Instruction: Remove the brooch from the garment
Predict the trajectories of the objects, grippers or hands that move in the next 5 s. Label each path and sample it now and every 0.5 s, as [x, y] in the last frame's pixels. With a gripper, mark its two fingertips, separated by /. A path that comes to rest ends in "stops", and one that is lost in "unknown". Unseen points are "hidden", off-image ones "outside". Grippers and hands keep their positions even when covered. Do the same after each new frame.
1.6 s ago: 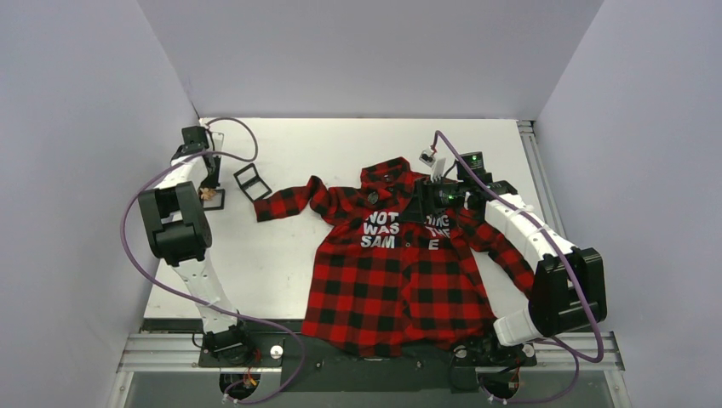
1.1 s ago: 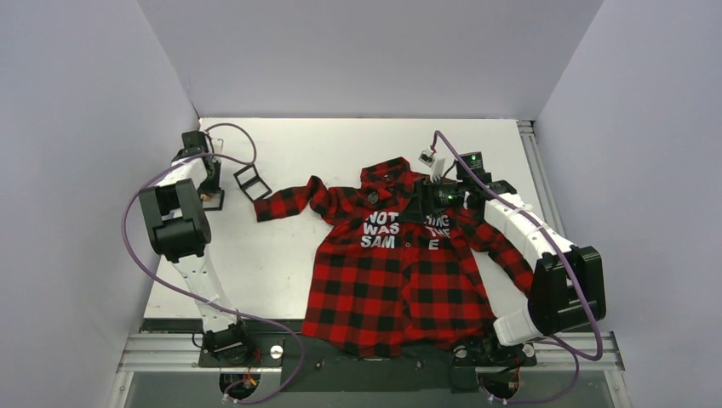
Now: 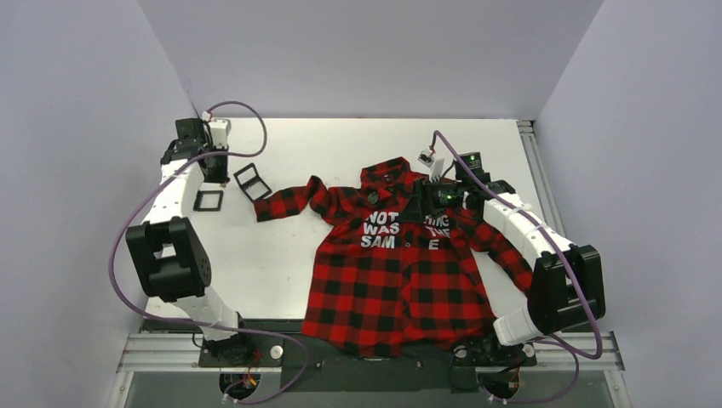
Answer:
orange leaf-shaped brooch: [223, 185] [286, 205] [349, 225] [362, 236] hidden hidden hidden [396, 255] [396, 255] hidden hidden
robot's left gripper: [226, 179]/[226, 179] [318, 193]/[318, 193] [356, 223]/[356, 223] [367, 233]/[367, 233] [375, 241]/[375, 241] [376, 241]/[376, 241] [353, 222]/[364, 230] [346, 198]/[364, 210] [391, 233]/[393, 257] [390, 241]/[389, 260] [394, 245]/[392, 258]
robot's right gripper: [398, 218]/[407, 216] [399, 207]/[408, 199] [405, 215]/[409, 198] [387, 240]/[388, 222] [382, 244]/[382, 229] [379, 244]/[379, 234] [387, 245]/[388, 236] [432, 202]/[439, 198] [460, 180]/[467, 181] stops

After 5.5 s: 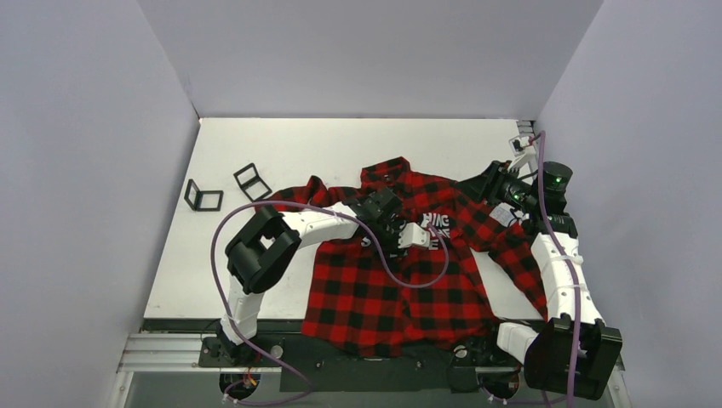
robot's left gripper: [394, 249]/[392, 260] [393, 251]/[392, 258] [373, 226]/[375, 233] [234, 186]/[241, 187] [209, 201]/[216, 201] [207, 204]/[214, 202] [206, 198]/[214, 197] [204, 199]/[216, 197] [213, 189]/[229, 188] [291, 157]/[306, 162] [342, 183]/[353, 186]
robot's right gripper: [456, 185]/[462, 185] [456, 185]/[462, 185] [455, 186]/[462, 186] [454, 187]/[461, 187] [454, 187]/[460, 187] [453, 189]/[459, 189] [452, 189]/[458, 190] [452, 189]/[458, 190] [451, 190]/[457, 190] [432, 190]/[439, 190] [386, 162]/[395, 163]

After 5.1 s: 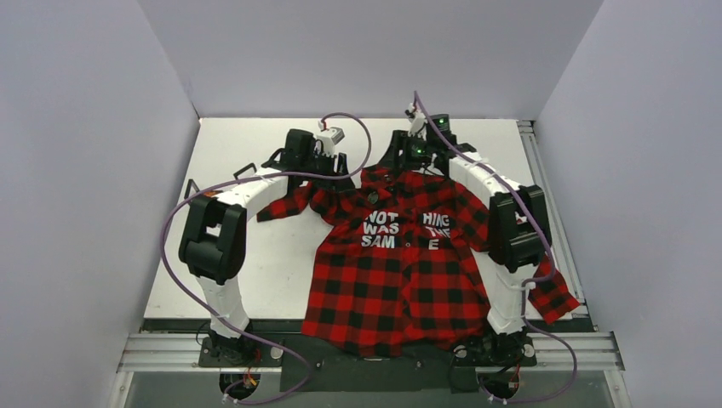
robot's left gripper: [342, 183]/[353, 186] [335, 183]/[345, 185] [344, 178]/[354, 182] [366, 189]/[374, 194] [369, 193]/[378, 201] [371, 191]/[379, 197] [365, 184]/[370, 187] [363, 182]/[374, 189] [365, 181]/[377, 188] [364, 180]/[373, 185] [364, 181]/[371, 185]
robot's right gripper: [378, 165]/[389, 166] [364, 178]/[376, 178] [376, 194]/[380, 194] [389, 199]/[389, 199] [383, 182]/[383, 182] [382, 181]/[382, 181] stops

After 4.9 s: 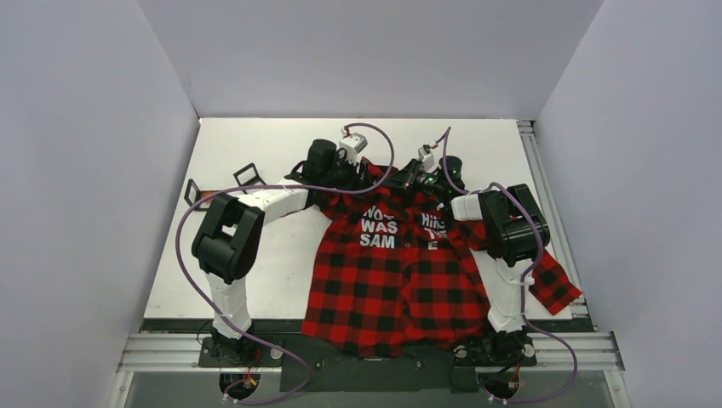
round badge brooch: hidden hidden [373, 184] [367, 186] [358, 189] [351, 197] [353, 195] [355, 193] [358, 191] stops
robot's left gripper: [363, 181]/[372, 187] [368, 183]/[370, 184] [369, 186]/[371, 187] [366, 187]/[366, 187] [356, 188]/[356, 188] [348, 201]/[348, 201] [355, 204]/[355, 204] [351, 198]/[351, 198] [356, 195]/[356, 195] stops
robot's right gripper: [377, 184]/[377, 184] [377, 183]/[377, 183] [377, 182]/[377, 182] [379, 180]/[380, 182] [388, 179]/[394, 183] [369, 201]/[378, 204] [364, 197]/[369, 199] [367, 200]/[368, 201] [361, 194]/[367, 197] stops

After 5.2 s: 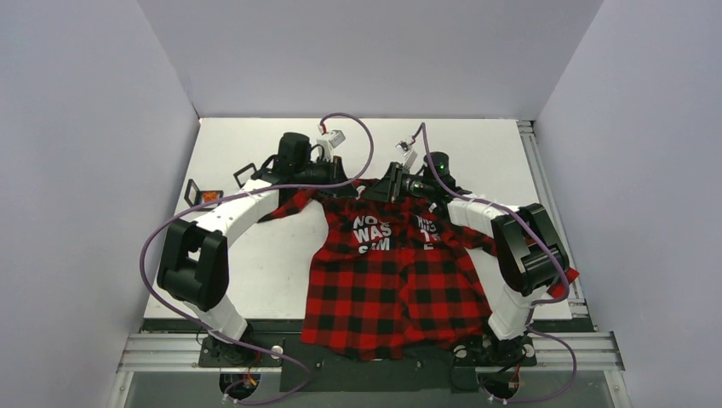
round badge brooch: [361, 190] [361, 188] [361, 188] [362, 190] [361, 189] [360, 182] [358, 170] [362, 172] [368, 176] stops
robot's left gripper: [358, 193]/[358, 193] [358, 193]/[358, 193] [359, 193]/[359, 193] [358, 193]/[358, 193] [358, 193]/[358, 193] [355, 184]/[355, 184] [355, 169]/[355, 169] [357, 176]/[357, 176] [363, 177]/[363, 177] [366, 179]/[366, 179] [357, 178]/[362, 181]
robot's right gripper: [363, 197]/[364, 197] [361, 194]/[364, 195] [362, 193]/[364, 195] [362, 196]/[364, 196] [362, 195]/[366, 197] [366, 199]/[368, 199] [368, 199]/[371, 200] [385, 179]/[389, 179] [375, 185]/[378, 184] stops

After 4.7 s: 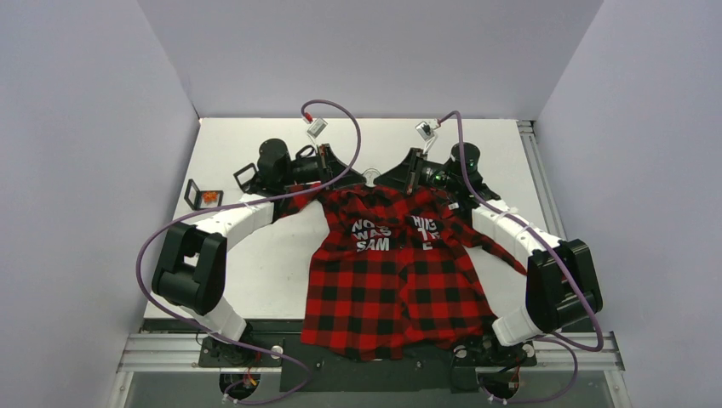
round badge brooch: [371, 176] [371, 178] [368, 182] [368, 185] [368, 186] [368, 187] stops
robot's left gripper: [366, 179]/[366, 179] [356, 179]/[361, 182] [356, 177]/[362, 181] [346, 170]/[351, 174] [360, 182]/[363, 186] [364, 184]/[366, 187] [365, 184]/[367, 186] [367, 185]/[367, 185] [367, 184]/[367, 184] [365, 187]/[365, 187] [360, 185]/[363, 187]
robot's right gripper: [375, 181]/[375, 181] [374, 184]/[374, 184] [371, 189]/[371, 189] [372, 188]/[372, 188] [372, 190]/[372, 190] [371, 192]/[371, 192] stops

